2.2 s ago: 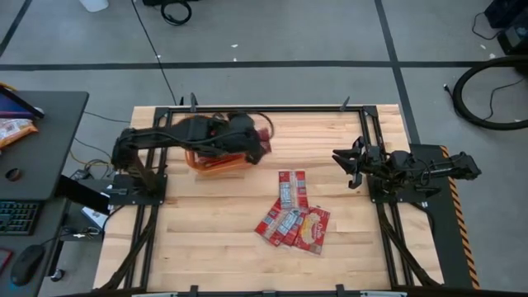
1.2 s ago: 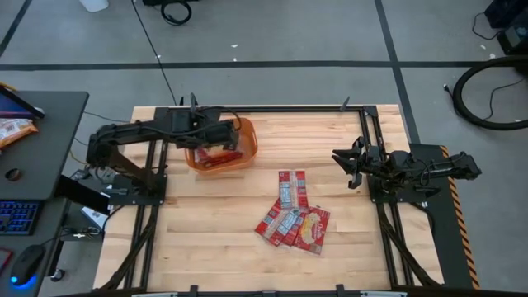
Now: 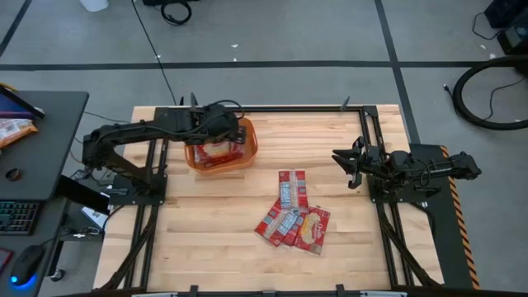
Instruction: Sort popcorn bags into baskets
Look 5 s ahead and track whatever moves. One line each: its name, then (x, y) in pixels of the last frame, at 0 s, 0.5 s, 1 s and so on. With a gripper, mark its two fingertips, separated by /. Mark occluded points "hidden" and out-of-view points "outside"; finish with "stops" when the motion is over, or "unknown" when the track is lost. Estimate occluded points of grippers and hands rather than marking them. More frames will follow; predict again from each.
red popcorn bag: (226, 138) (226, 137) (226, 140) (229, 144) (229, 150) stops
robot's left gripper: (230, 128)/(231, 128) (231, 123)/(231, 123) (231, 124)/(232, 124) (225, 129)/(225, 129) (207, 143)/(209, 143) (218, 152)/(225, 157) (252, 180)/(256, 187) (279, 213)/(283, 220) (290, 201)/(293, 212) (290, 203)/(291, 213) (287, 207)/(288, 208)

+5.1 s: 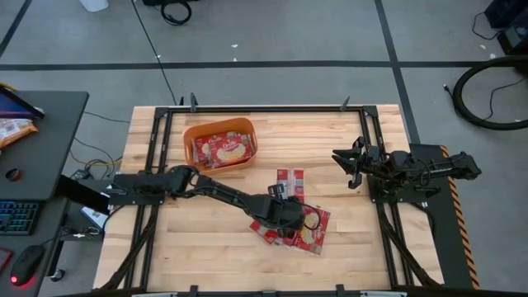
red popcorn bag: (290, 189) (275, 179) (257, 160) (239, 139) (228, 135) (226, 134) (225, 138) (223, 143) (224, 150) stops
robot's left gripper: (288, 207)/(288, 208) (278, 174)/(278, 174) (269, 138)/(269, 138) (234, 122)/(234, 122) (224, 136)/(224, 136) (227, 137)/(227, 137) (242, 118)/(242, 118) (222, 142)/(222, 143) (207, 151)/(207, 151) (207, 153)/(212, 156) (247, 172)/(249, 176)

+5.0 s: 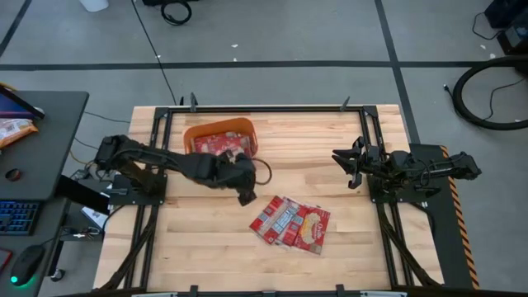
red popcorn bag: (274, 219) (274, 219) (274, 219) (274, 219) (274, 219) (274, 219) (274, 219) (274, 219) (274, 219) (271, 216) (265, 204)
robot's left gripper: (247, 172)/(249, 176) (253, 180)/(254, 184) (251, 190)/(251, 194) (243, 189)/(243, 191) (236, 183)/(236, 186) (224, 178)/(224, 181) (222, 176)/(223, 178) (222, 174)/(222, 177) (222, 175)/(223, 177) (223, 179)/(223, 182) (228, 185)/(228, 192)
robot's right gripper: (332, 155)/(333, 150) (332, 155)/(333, 150) (332, 155)/(333, 150) (341, 148)/(341, 144) (333, 153)/(332, 148) (307, 163)/(307, 157) (283, 189)/(283, 183) (284, 218)/(282, 210) (288, 225)/(284, 217) (285, 220)/(285, 219) (275, 204)/(275, 204)

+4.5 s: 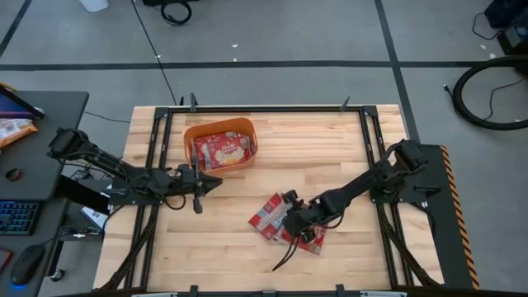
red popcorn bag: (271, 216) (265, 204) (263, 196) (259, 196) (257, 189) (256, 182) (246, 172) (234, 161) (224, 148) stops
robot's left gripper: (223, 179)/(223, 182) (228, 185)/(228, 192) (242, 191)/(242, 204) (249, 188)/(250, 199) (250, 193)/(250, 195) (250, 183)/(251, 185) (238, 173)/(238, 175) (224, 168)/(224, 170) (215, 154)/(216, 156) (217, 148)/(218, 149) (215, 145)/(217, 148)
robot's right gripper: (285, 220)/(285, 219) (275, 204)/(275, 204) (272, 197)/(272, 197) (268, 200)/(268, 200) (266, 190)/(266, 189) (268, 185)/(268, 180) (262, 178)/(262, 171) (262, 179)/(263, 171) stops

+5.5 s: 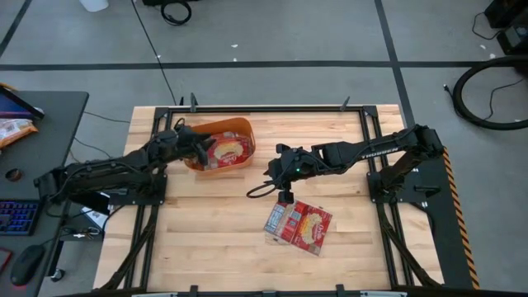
red popcorn bag: (285, 219) (285, 219) (285, 219) (285, 219) (285, 218) (282, 216) (277, 215) (266, 210) (261, 202) (257, 196) (252, 194)
robot's left gripper: (213, 135)/(217, 140) (223, 153)/(223, 161) (225, 159)/(225, 167) (224, 155)/(225, 162) (223, 154)/(225, 161) (223, 154)/(225, 161) (225, 170)/(225, 179) (229, 179)/(230, 189) (235, 187)/(234, 202) (238, 188)/(237, 203) (238, 189)/(237, 199)
robot's right gripper: (264, 183)/(264, 176) (272, 199)/(271, 192) (294, 216)/(291, 209) (299, 220)/(293, 211) (301, 220)/(294, 210) (298, 219)/(294, 213) (292, 219)/(292, 219) (282, 210)/(282, 210) (276, 204)/(276, 204) (271, 197)/(271, 197) (261, 197)/(261, 197)

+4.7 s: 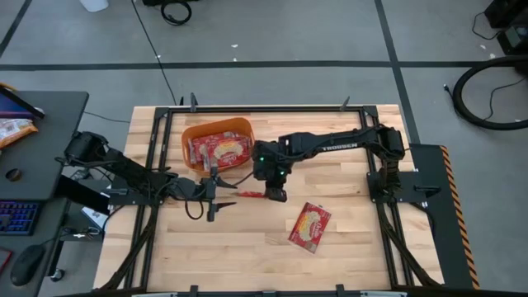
red popcorn bag: (254, 195) (250, 193) (244, 182) (238, 171) (230, 158) (221, 151) (216, 146) (214, 147) (219, 149) (224, 150) (224, 148)
robot's left gripper: (238, 189)/(237, 203) (238, 189)/(238, 193) (237, 183)/(237, 184) (225, 173)/(226, 175) (217, 162)/(218, 164) (208, 153)/(209, 154) (206, 148)/(208, 150) (203, 144)/(206, 147) (204, 145)/(206, 146) (209, 150)/(211, 151) (203, 142)/(208, 146)
robot's right gripper: (265, 197)/(265, 197) (260, 197)/(259, 196) (258, 177)/(258, 170) (263, 173)/(263, 165) (267, 181)/(268, 173) (264, 178)/(264, 169) (261, 182)/(262, 174) (261, 184)/(261, 175) (262, 186)/(261, 177) stops

